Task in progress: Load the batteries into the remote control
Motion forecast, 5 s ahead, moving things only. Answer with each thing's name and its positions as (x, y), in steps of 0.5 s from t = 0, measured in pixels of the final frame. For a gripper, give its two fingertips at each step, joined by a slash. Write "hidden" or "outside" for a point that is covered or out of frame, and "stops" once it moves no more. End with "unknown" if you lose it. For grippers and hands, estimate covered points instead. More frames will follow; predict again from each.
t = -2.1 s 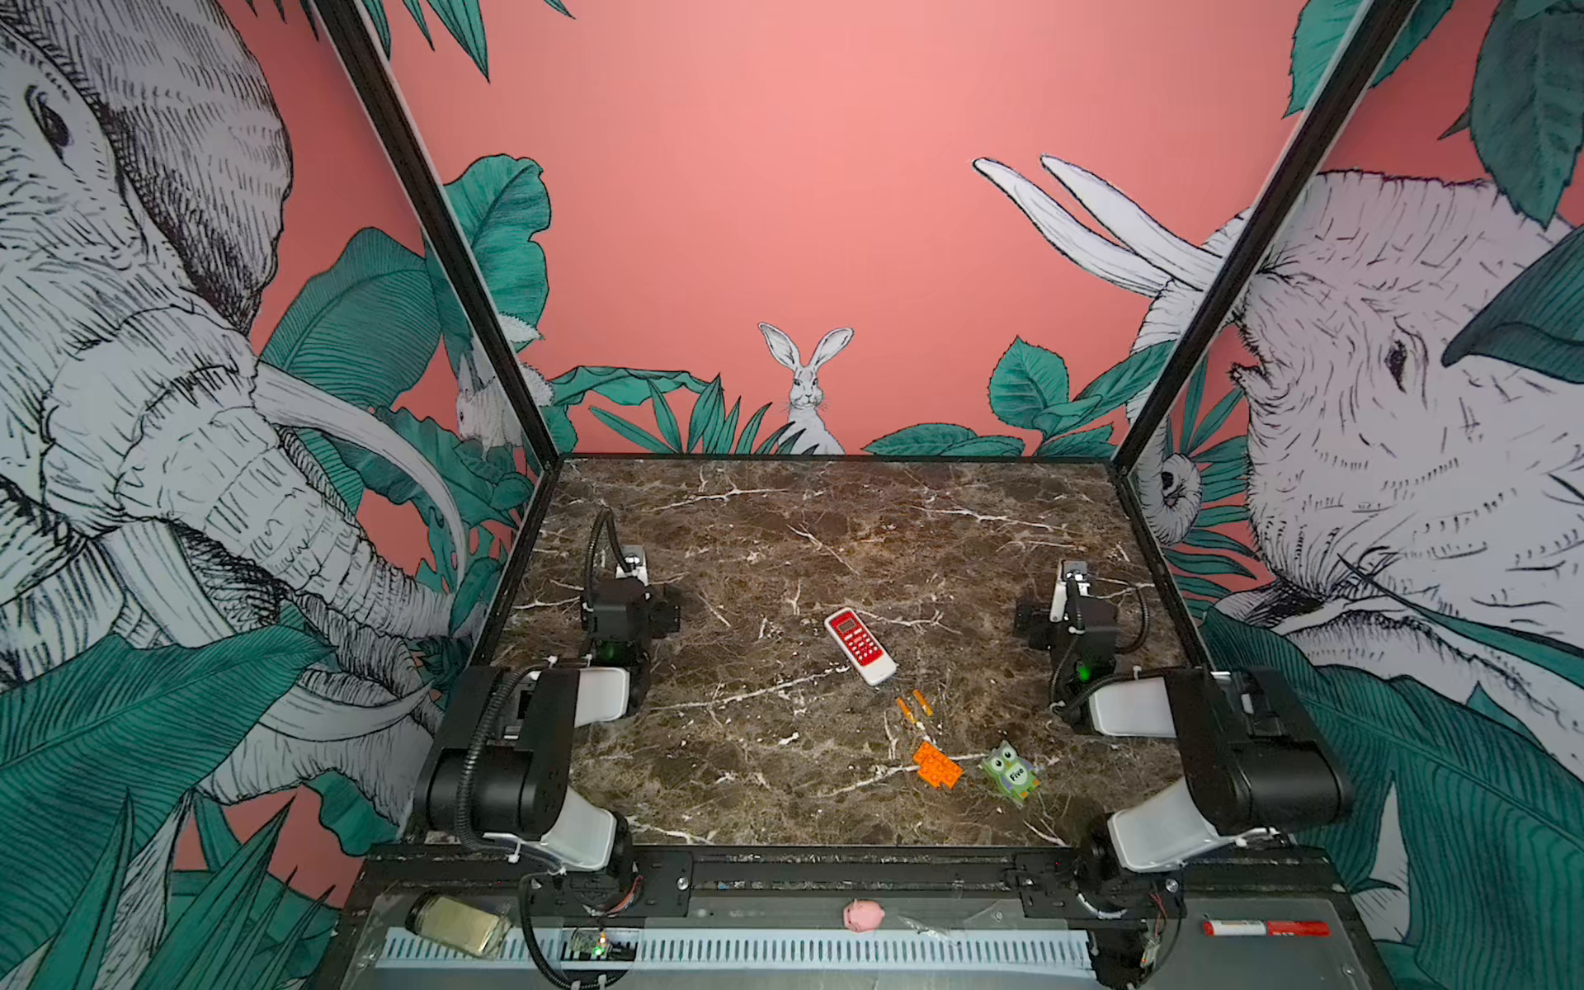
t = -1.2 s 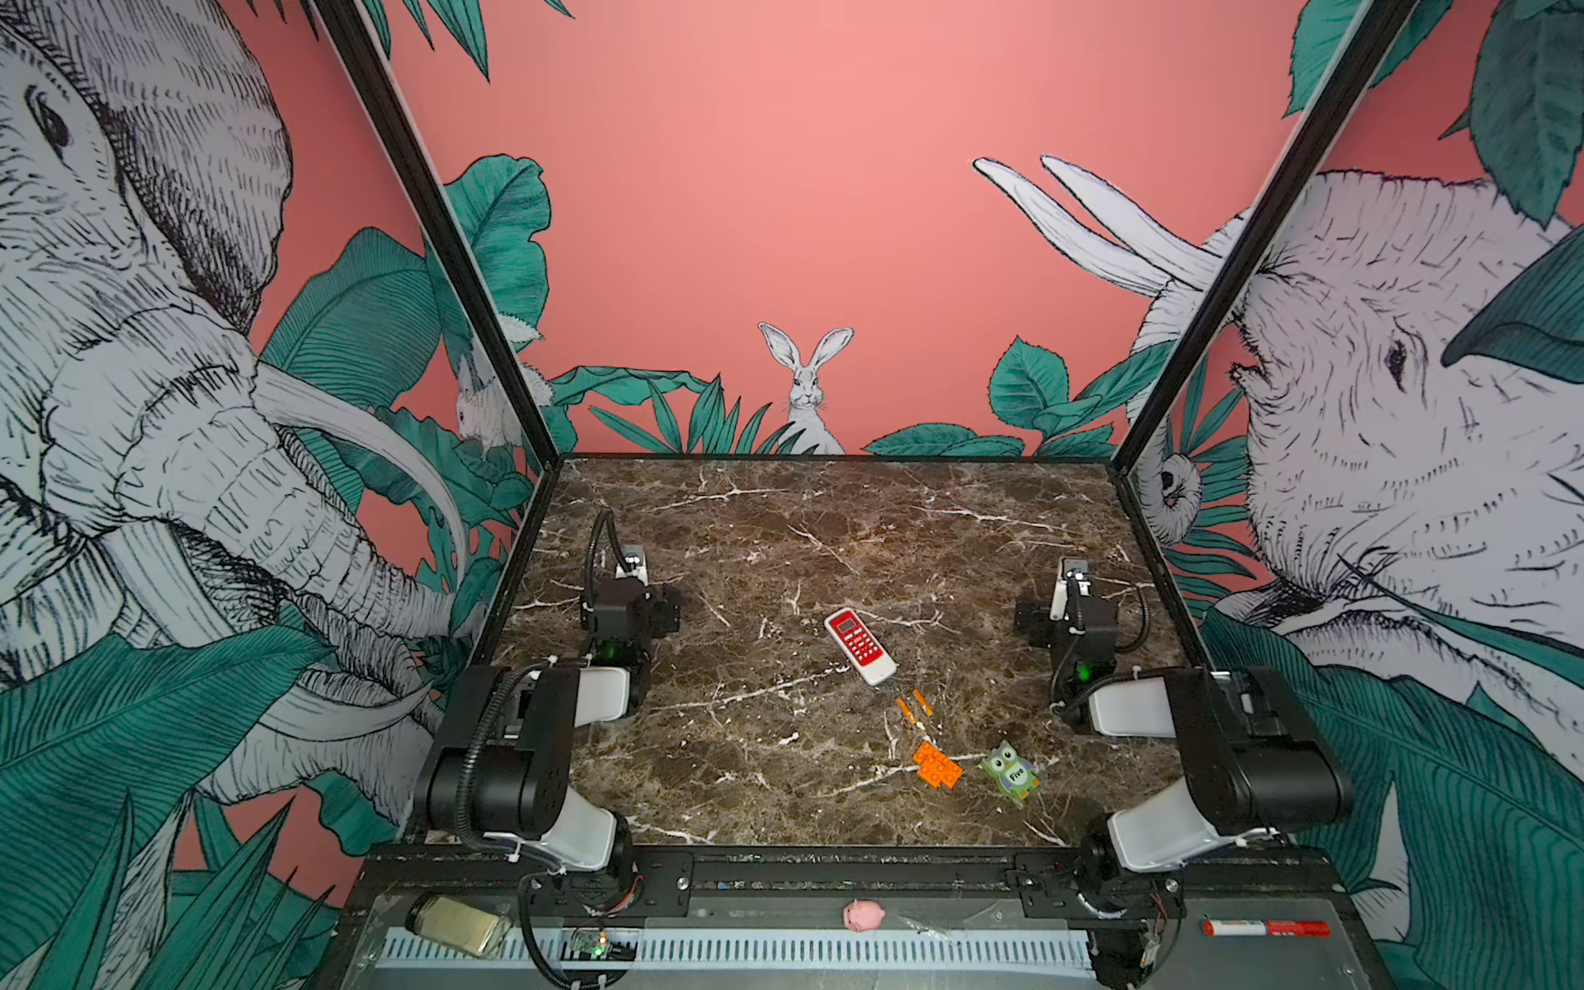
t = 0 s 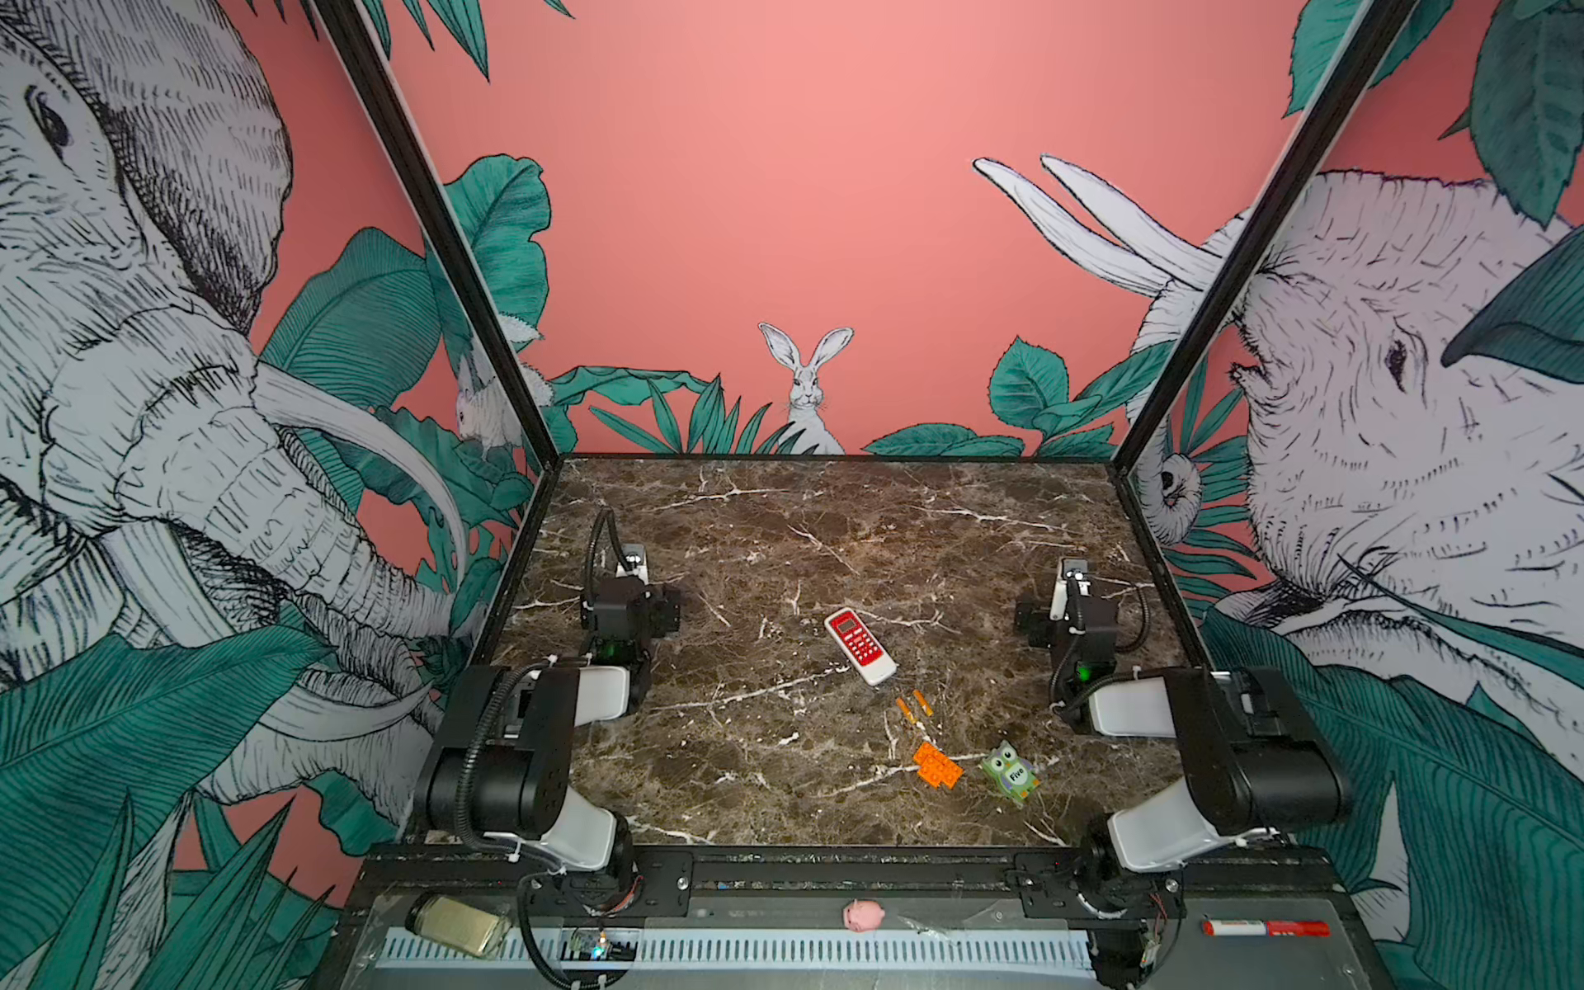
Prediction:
red and white remote control: (861, 646) (861, 646) (861, 646) (861, 646) (861, 646) (860, 646) (853, 643) (845, 641) (838, 613) (827, 613) (822, 623)
left gripper: (658, 594)/(676, 596) (663, 565)/(682, 576) (739, 611)/(739, 637) (766, 630)/(757, 660) (777, 638)/(763, 669) (789, 643)/(769, 676) (799, 640)/(778, 676) (810, 637)/(788, 676) (800, 602)/(809, 646) (803, 606)/(815, 639) (813, 619)/(821, 634)
right gripper: (1020, 611)/(1037, 604) (987, 597)/(1002, 581) (911, 685)/(934, 666) (883, 706)/(910, 683) (871, 703)/(901, 677) (861, 699)/(893, 672) (860, 689)/(887, 666) (859, 680)/(882, 660) (851, 656)/(871, 633) (845, 662)/(860, 628) (842, 673)/(853, 633)

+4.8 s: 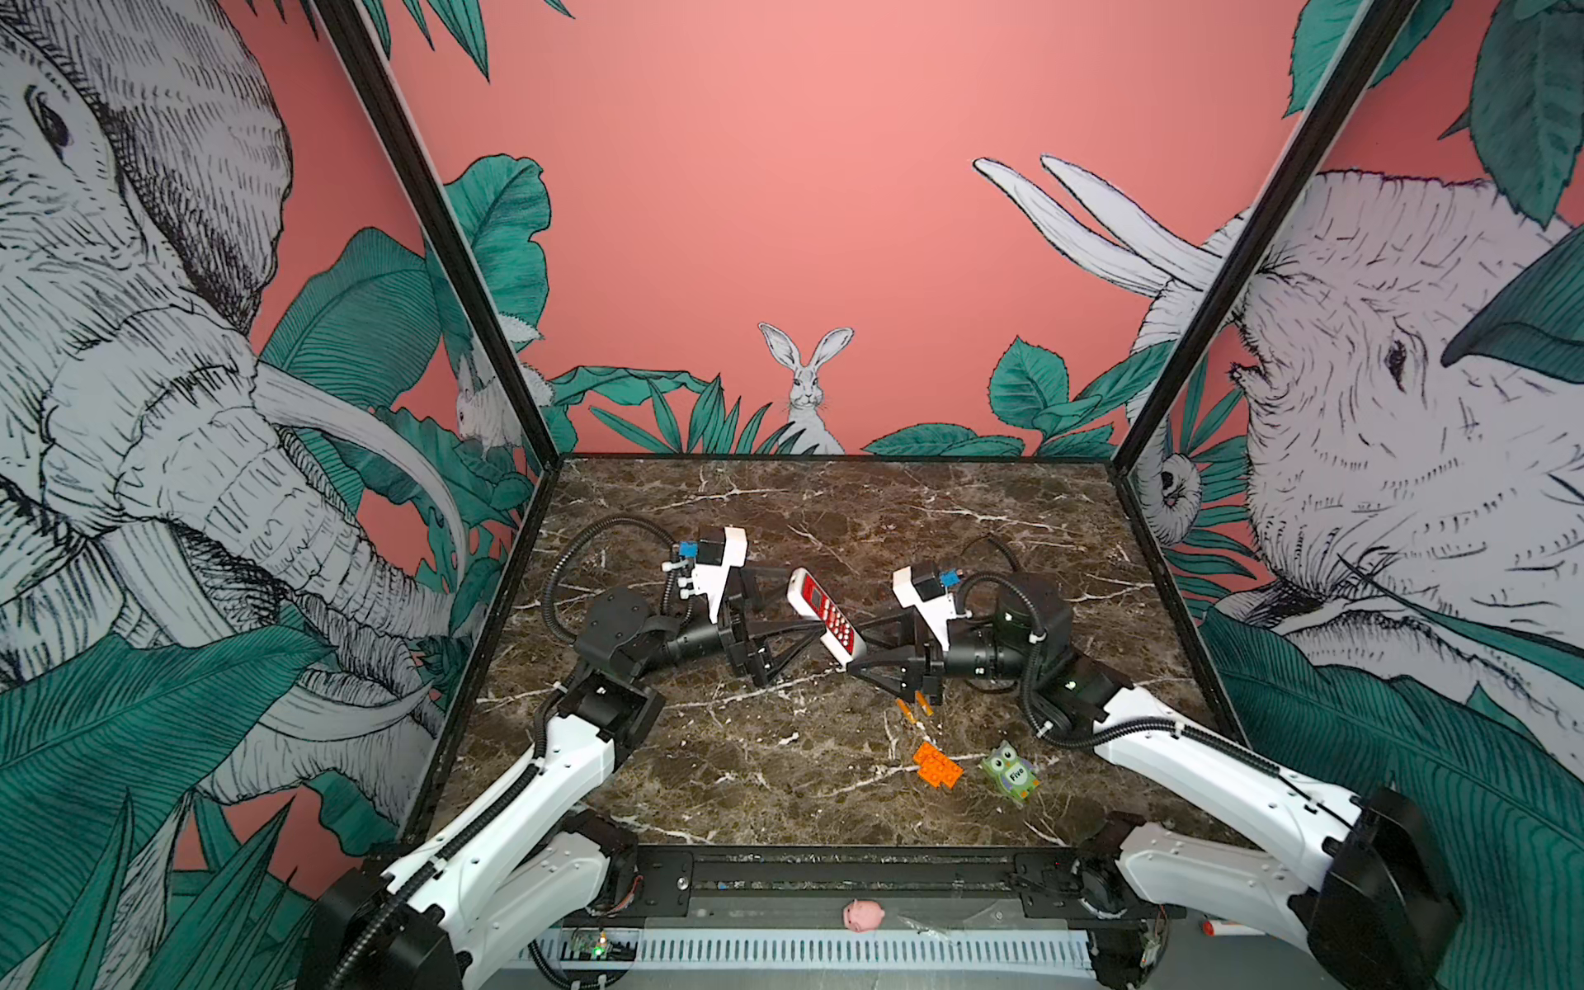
red and white remote control: (824, 619) (819, 629) (819, 629) (807, 614) (774, 656) (755, 707) (752, 723) (755, 716) (755, 715) (755, 715) hidden
white battery cover: hidden hidden hidden hidden (762, 718) (761, 735) (760, 752) (764, 743) (765, 742) (765, 742) hidden
left gripper: (807, 616)/(817, 636) (819, 621)/(827, 631) (823, 619)/(830, 628) (814, 594)/(823, 602) (783, 620)/(784, 637) (764, 665)/(749, 684) (764, 681)/(733, 698) (765, 674)/(719, 698) (767, 673)/(711, 700) (780, 703)/(743, 725) (827, 715)/(801, 733)
right gripper: (844, 668)/(856, 631) (839, 678)/(849, 636) (839, 680)/(847, 636) (851, 676)/(869, 618) (880, 679)/(918, 678) (892, 686)/(939, 730) (891, 688)/(938, 735) (898, 693)/(943, 733) stops

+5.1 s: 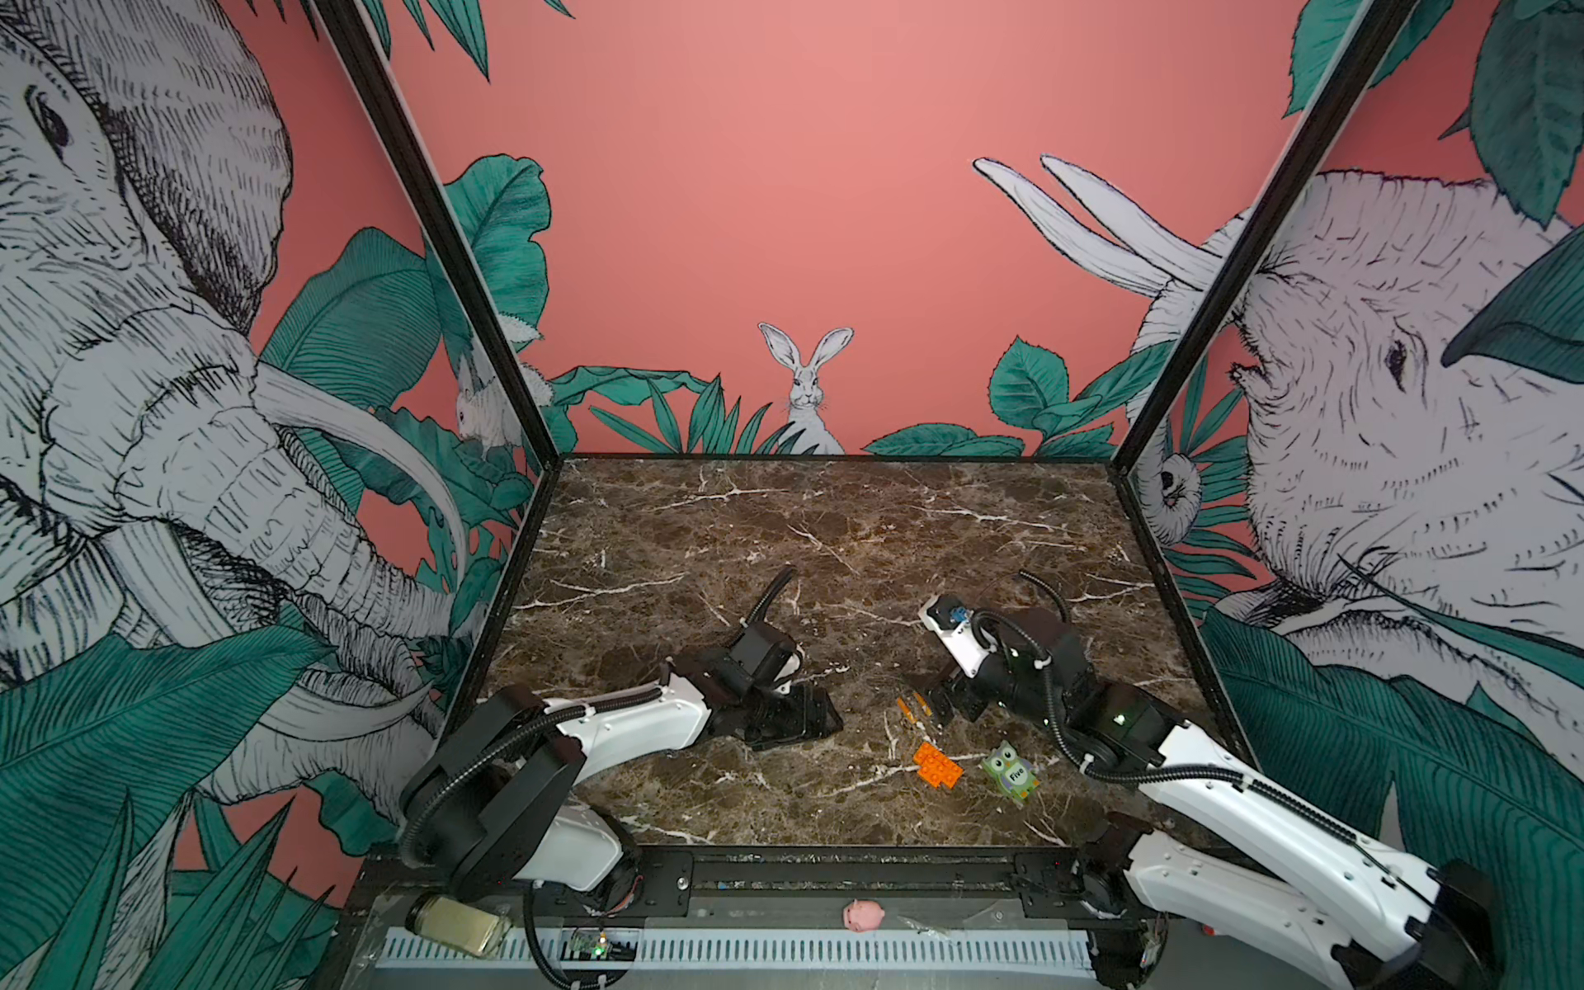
left gripper: (839, 718)/(817, 735) (803, 700)/(785, 723) (753, 674)/(735, 702) (722, 665)/(705, 692) (707, 666)/(690, 692) (705, 674)/(688, 695) (708, 673)/(690, 695) (718, 665)/(699, 691) (748, 675)/(727, 709) (738, 678)/(722, 709) (727, 679)/(717, 708)
right gripper: (903, 681)/(943, 723) (886, 669)/(921, 710) (851, 678)/(876, 696) (814, 715)/(825, 690) (788, 734)/(793, 691) (786, 731)/(790, 691) (793, 728)/(796, 691) (807, 730)/(809, 691) (825, 725)/(825, 687) (822, 728)/(823, 687) (813, 732)/(815, 691)

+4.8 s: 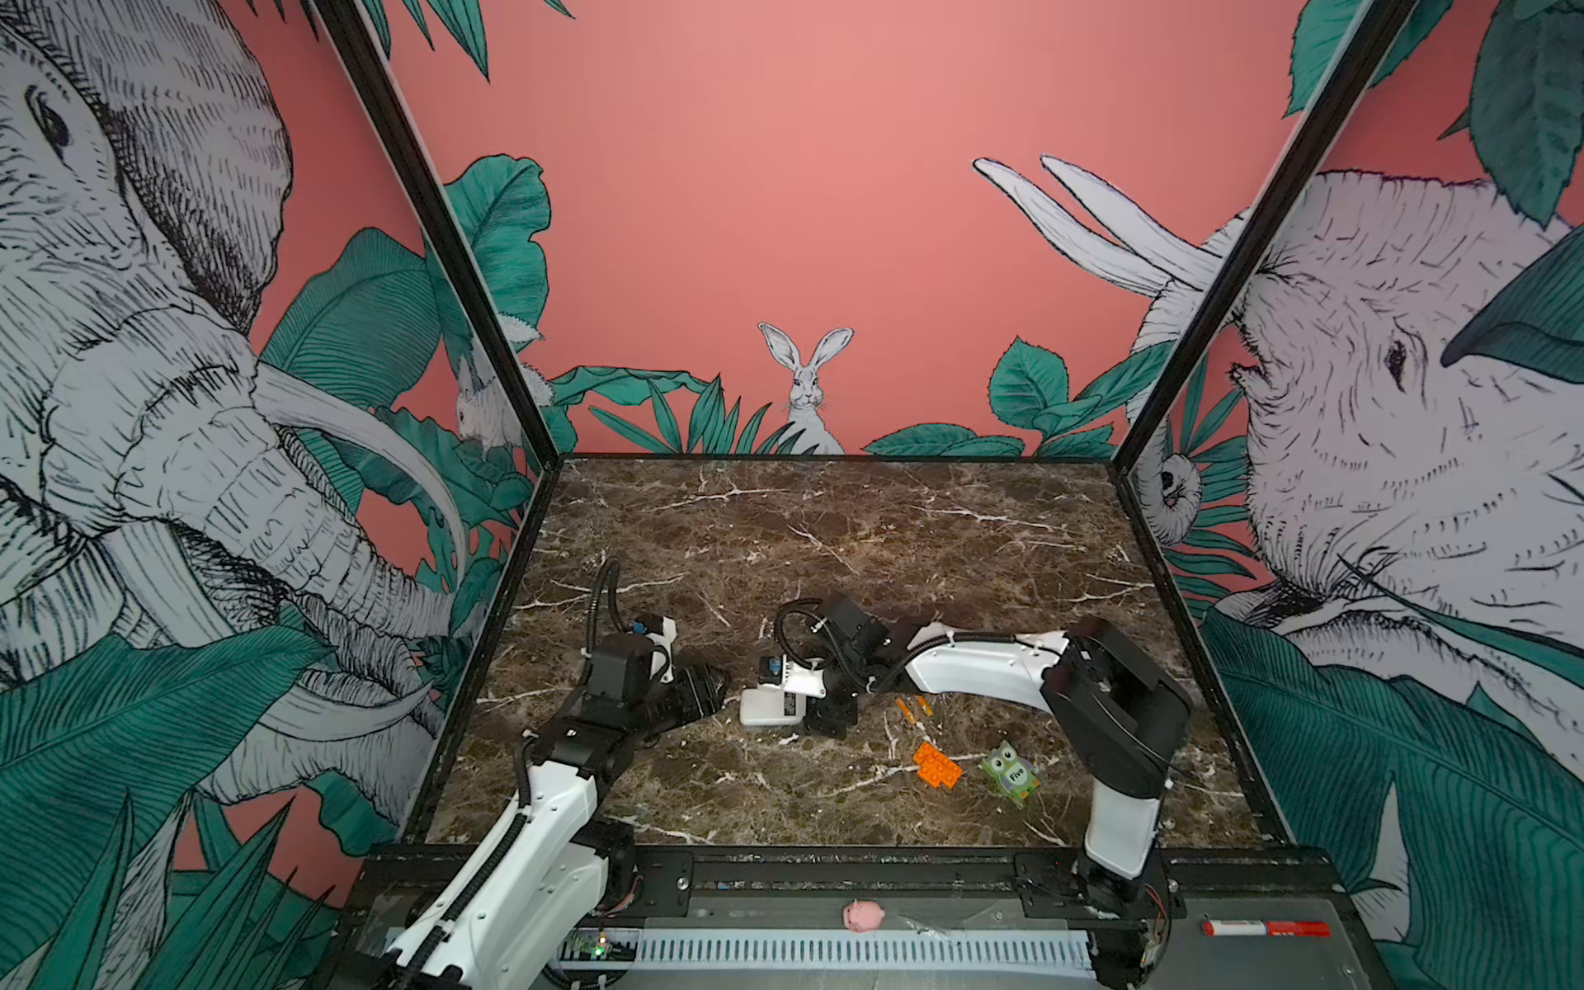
red and white remote control: (785, 705) (785, 705) (785, 705) (788, 705) (802, 705) (806, 696) (807, 688) (807, 688) (807, 686) (805, 674) (806, 660)
left gripper: (728, 678)/(718, 708) (726, 680)/(716, 709) (725, 681)/(715, 711) (731, 682)/(719, 713) (752, 679)/(733, 713) (775, 678)/(771, 702) (792, 676)/(804, 690) (794, 674)/(802, 687) (795, 673)/(802, 682) (791, 662)/(800, 669) (789, 650)/(799, 656)
right gripper: (814, 733)/(817, 691) (810, 730)/(812, 691) (806, 727)/(808, 691) (806, 726)/(809, 691) (822, 727)/(827, 693) (824, 721)/(832, 685) (824, 715)/(834, 678) (824, 715)/(834, 678) (823, 714)/(834, 677) (818, 710)/(837, 667) (824, 682)/(844, 650)

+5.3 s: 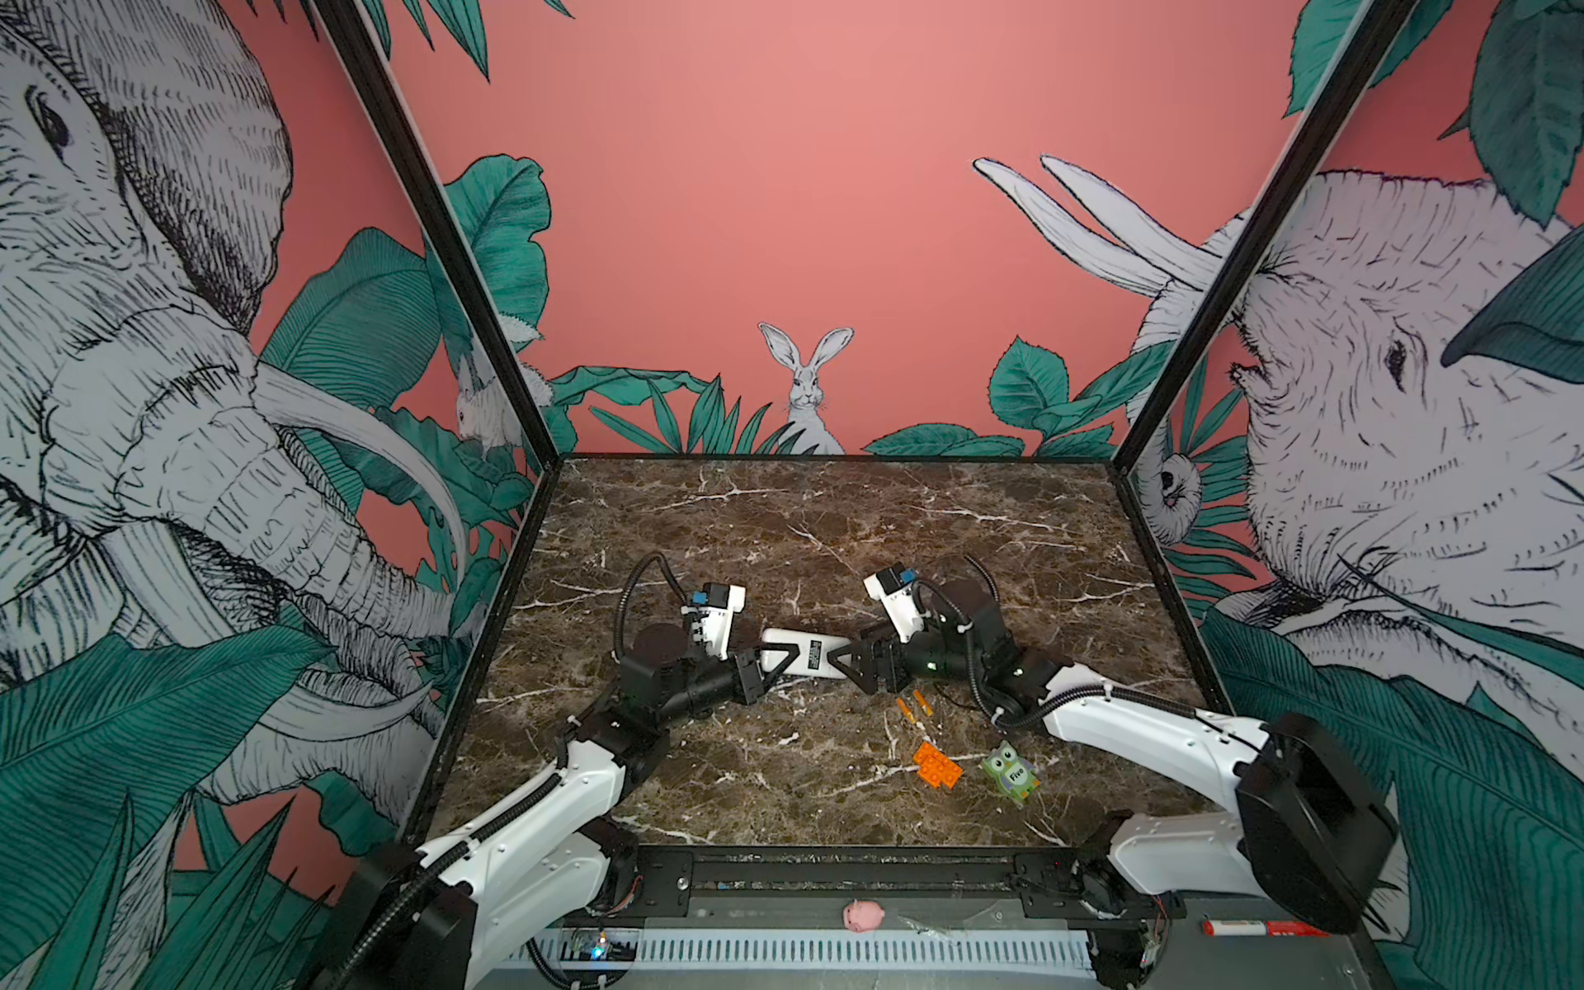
red and white remote control: (807, 653) (804, 653) (802, 653) (802, 652) (802, 651) (802, 652) (800, 653) (796, 659) (793, 675) (792, 691) (792, 691)
white battery cover: (837, 658) (836, 656) (834, 655) (834, 653) (834, 651) (834, 653) (839, 663) (862, 664) stops
left gripper: (789, 646)/(799, 651) (789, 643)/(796, 651) (787, 643)/(794, 651) (785, 642)/(793, 649) (785, 641)/(792, 648) (785, 642)/(793, 649) (786, 643)/(793, 651) (782, 649)/(789, 657) (780, 665)/(787, 672) (780, 681)/(788, 688) (782, 681)/(789, 689)

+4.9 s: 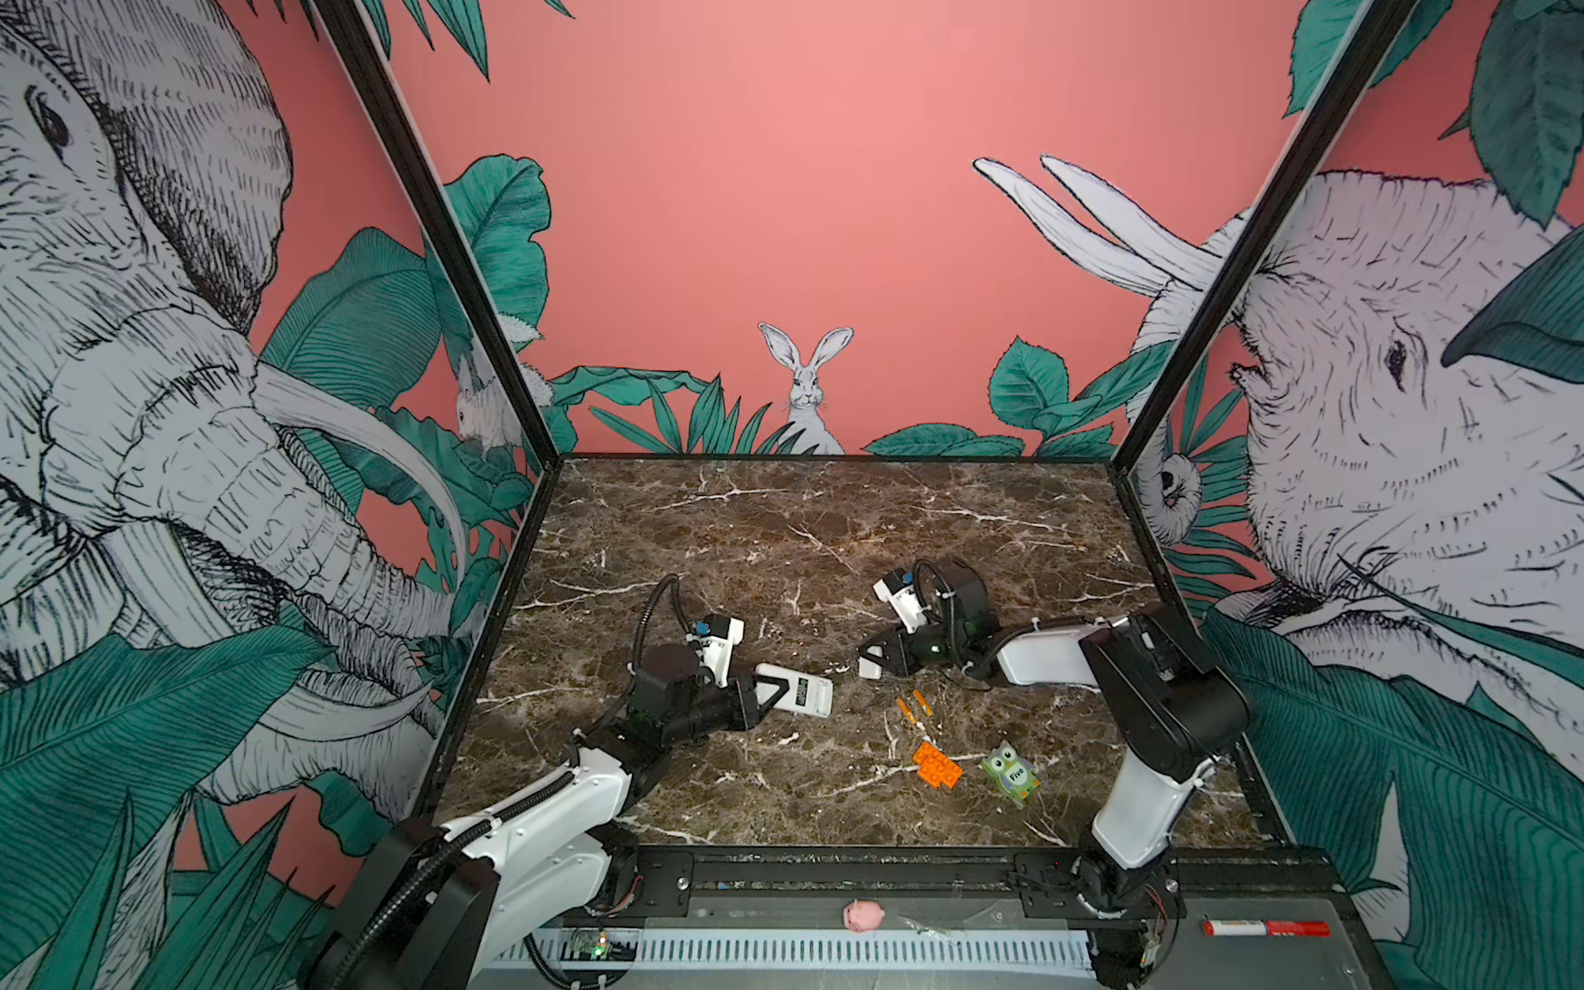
left gripper: (782, 681)/(789, 688) (782, 683)/(789, 691) (790, 689)/(798, 697) (792, 691)/(799, 698) (790, 693)/(797, 700) (786, 701)/(787, 714) (779, 705)/(779, 722) stops
right gripper: (859, 653)/(871, 648) (861, 653)/(876, 653) (882, 645)/(903, 662) (898, 647)/(924, 671) (903, 648)/(934, 675) (907, 650)/(940, 680) (922, 665)/(954, 694) (938, 682)/(970, 714) (928, 678)/(955, 710) (905, 664)/(933, 696) (899, 675)/(924, 705)

